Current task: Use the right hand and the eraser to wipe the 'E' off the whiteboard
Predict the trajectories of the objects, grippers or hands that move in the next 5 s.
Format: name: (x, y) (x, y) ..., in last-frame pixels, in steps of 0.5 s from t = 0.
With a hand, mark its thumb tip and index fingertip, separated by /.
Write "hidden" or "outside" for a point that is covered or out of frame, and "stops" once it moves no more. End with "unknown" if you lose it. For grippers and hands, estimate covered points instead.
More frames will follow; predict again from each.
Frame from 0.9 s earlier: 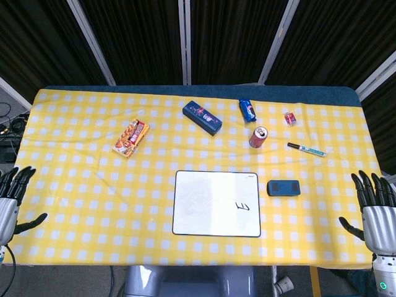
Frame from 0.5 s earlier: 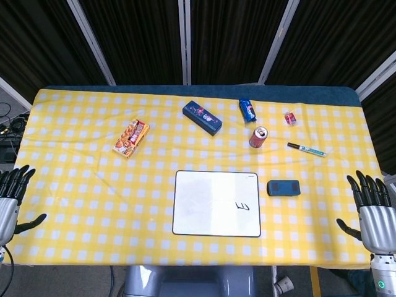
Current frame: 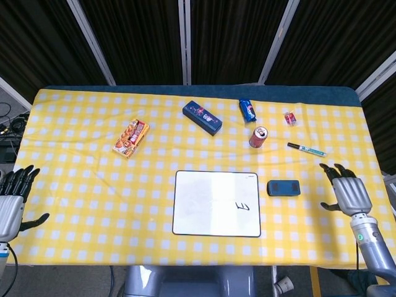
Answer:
blue whiteboard eraser: (283, 188) (283, 188) (283, 188) (275, 187) (255, 189) (240, 197) (242, 212) (247, 209) (249, 200) (240, 221) (242, 207)
right robot hand: (322, 204)/(321, 164) (299, 200)/(294, 167) (290, 199)/(283, 171) (278, 197)/(274, 174) (260, 198)/(252, 177) (246, 206)/(235, 185) (248, 220)/(234, 200) (253, 217)/(239, 198) (255, 209)/(242, 189) (246, 229)/(231, 210) (247, 216)/(233, 196)

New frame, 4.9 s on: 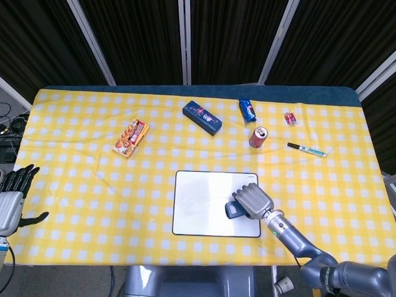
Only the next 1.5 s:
blue whiteboard eraser: (242, 207) (242, 206) (240, 205) (263, 190)
right robot hand: (247, 216)/(233, 196) (247, 215)/(233, 194) (245, 214)/(232, 193) (267, 200)/(259, 177)

